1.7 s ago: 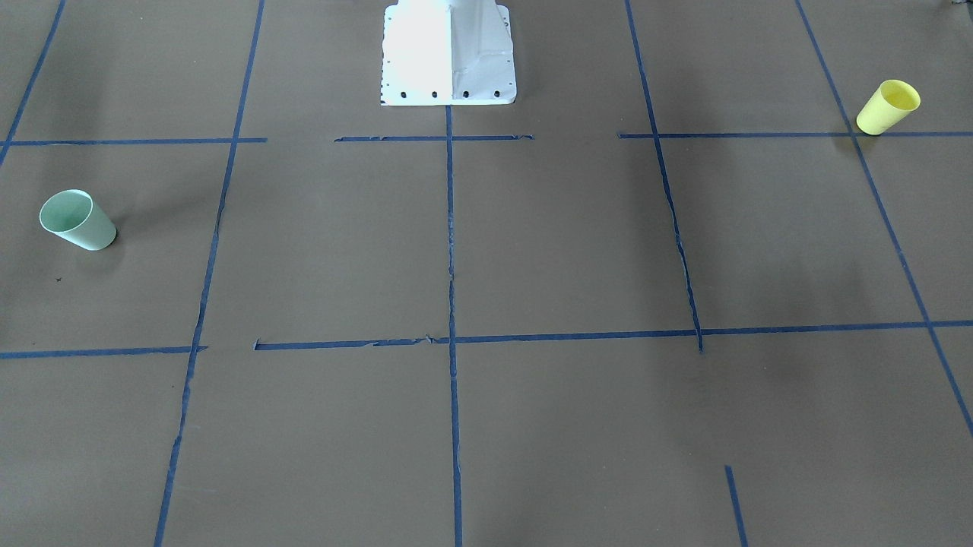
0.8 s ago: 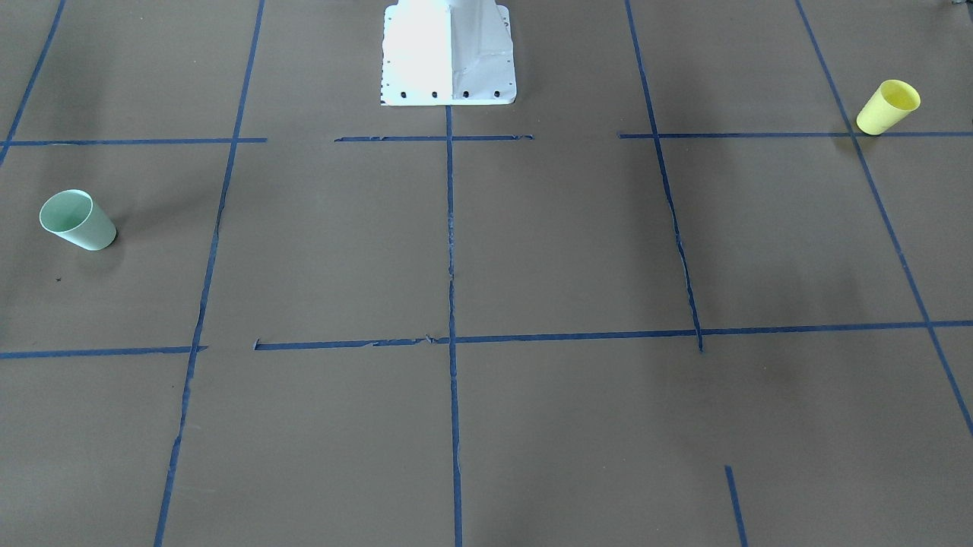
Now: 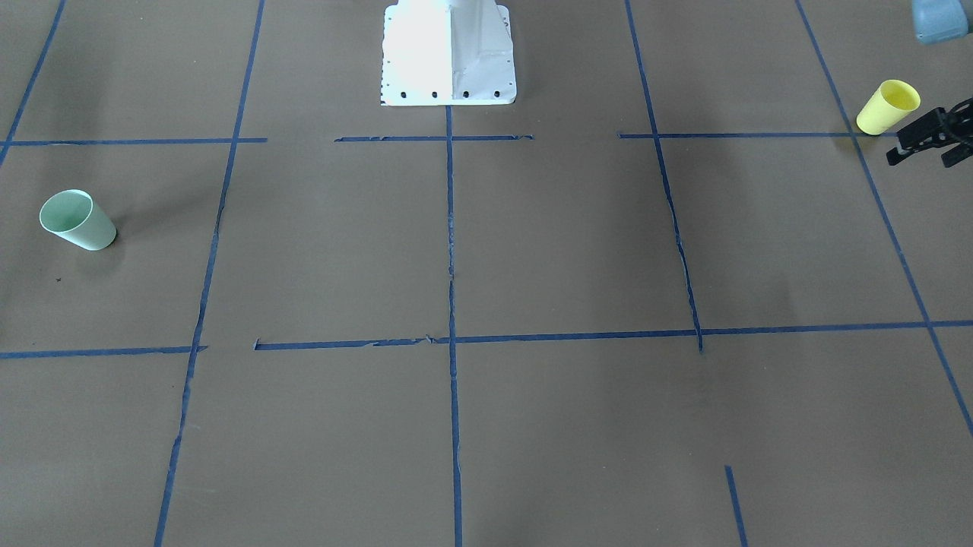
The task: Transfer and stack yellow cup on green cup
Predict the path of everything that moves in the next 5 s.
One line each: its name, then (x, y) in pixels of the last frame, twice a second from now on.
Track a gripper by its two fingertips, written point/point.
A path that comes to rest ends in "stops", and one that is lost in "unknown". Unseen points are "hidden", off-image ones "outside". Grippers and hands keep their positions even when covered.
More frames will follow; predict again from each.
yellow cup: (888, 108) (888, 108) (888, 108) (888, 108) (888, 108) (888, 108) (888, 108) (889, 108) (892, 108) (901, 108) (925, 106)
robot's left gripper: (940, 163)/(890, 161) (854, 181)/(808, 198) (827, 182)/(795, 218) (841, 154)/(829, 200) (856, 117)/(866, 163) (879, 100)/(903, 140) (873, 91)/(901, 128) (865, 93)/(891, 129) (871, 98)/(899, 132) (880, 94)/(909, 126) (905, 88)/(927, 112)

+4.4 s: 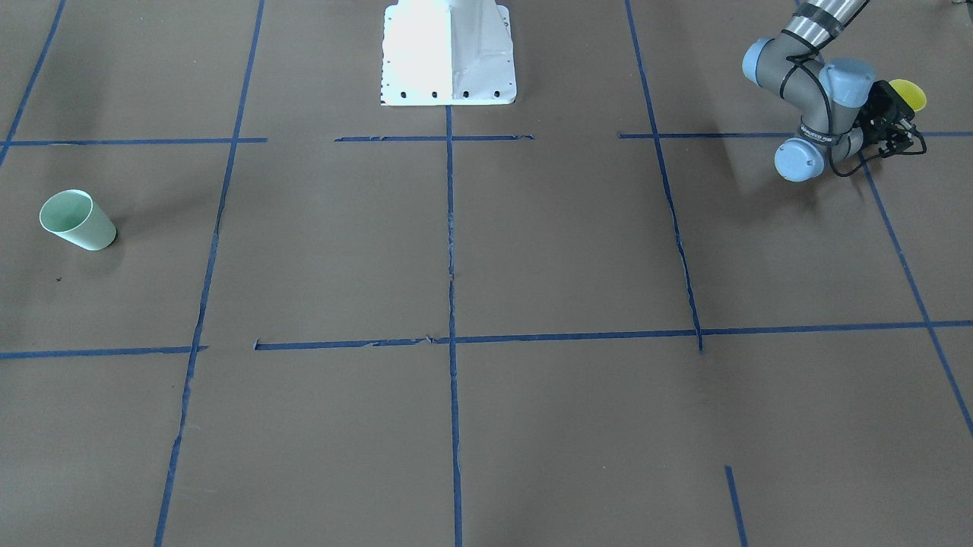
yellow cup: (895, 108) (920, 106) (945, 105) hidden hidden (943, 336) (821, 336) (702, 324) (623, 275) (543, 225) (501, 193)
robot's left gripper: (878, 95)/(907, 128) (898, 90)/(920, 114) (938, 88)/(956, 113) outside outside outside/(950, 354) (865, 375)/(820, 382) (697, 344)/(655, 325) (566, 284)/(536, 252) (520, 247)/(497, 214) (501, 225)/(481, 191)
robot's right gripper: outside outside outside outside outside outside outside (95, 146)/(37, 185) (266, 132)/(213, 171) (404, 133)/(350, 162) (472, 178)/(416, 197)

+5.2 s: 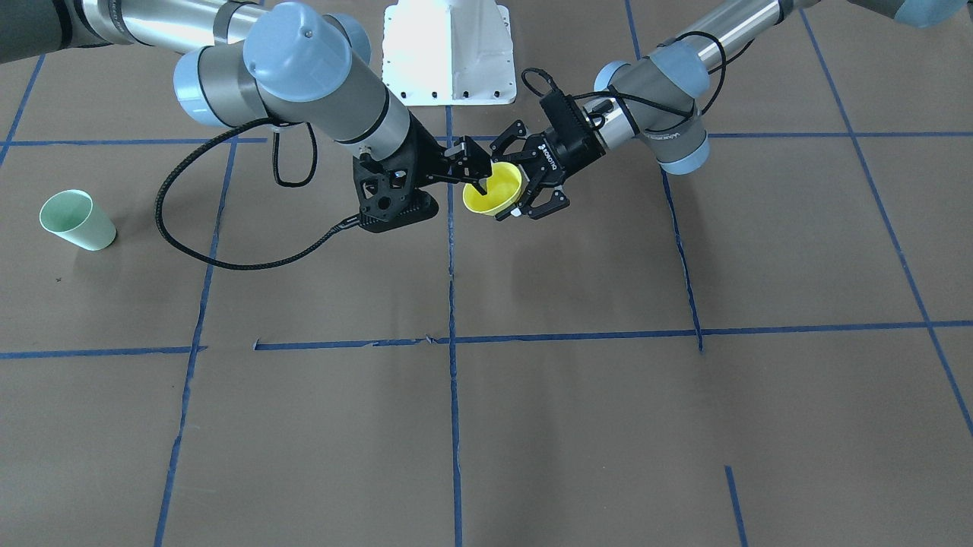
yellow cup: (497, 185) (491, 179) (488, 176) (470, 180) (413, 204) (356, 229) (236, 225) (103, 206) (76, 197) (49, 188) (52, 195)
robot's left gripper: (496, 218)/(477, 184) (489, 210)/(471, 176) (487, 206)/(469, 172) (483, 203)/(464, 167) (490, 205)/(464, 155) (492, 209)/(464, 159) (500, 217)/(469, 168) (506, 221)/(474, 173) stops
robot's right gripper: (484, 191)/(428, 208) (498, 184)/(443, 199) (492, 179)/(443, 193) (471, 189)/(461, 192) (459, 200)/(457, 201) (386, 240)/(384, 240) (221, 239)/(219, 238) (70, 190)/(68, 189) (27, 171)/(26, 170) (33, 182)/(31, 181) (36, 183)/(33, 181)

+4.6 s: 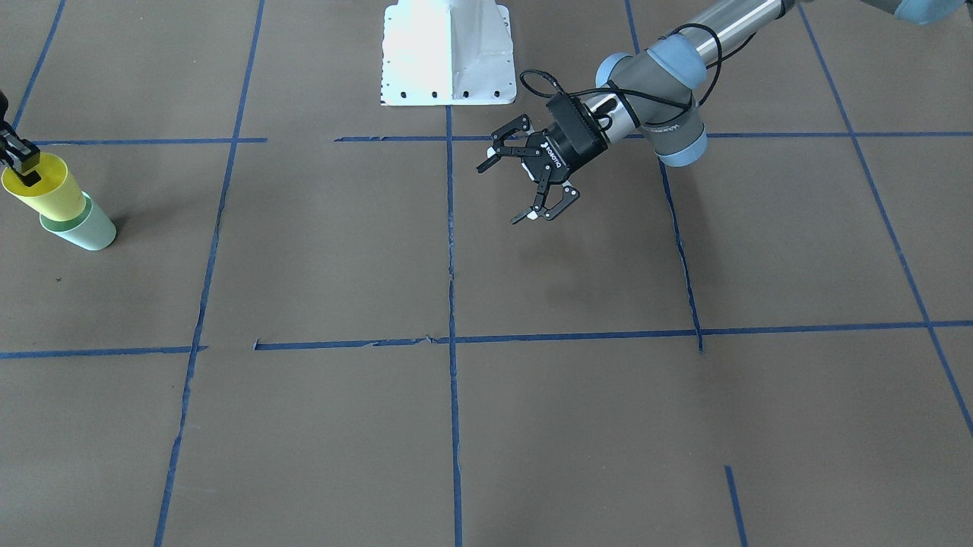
yellow cup: (46, 187) (54, 196) (61, 206) (67, 213) stops
robot's left gripper: (511, 222)/(479, 174) (510, 221)/(479, 174) (510, 223)/(477, 177) (561, 261)/(521, 227) (682, 305)/(630, 286) (850, 316)/(789, 301) outside/(955, 267) outside outside outside outside
robot's right gripper: (34, 182)/(32, 181) (37, 184)/(33, 182) (49, 187)/(16, 169) outside outside outside outside outside outside outside outside

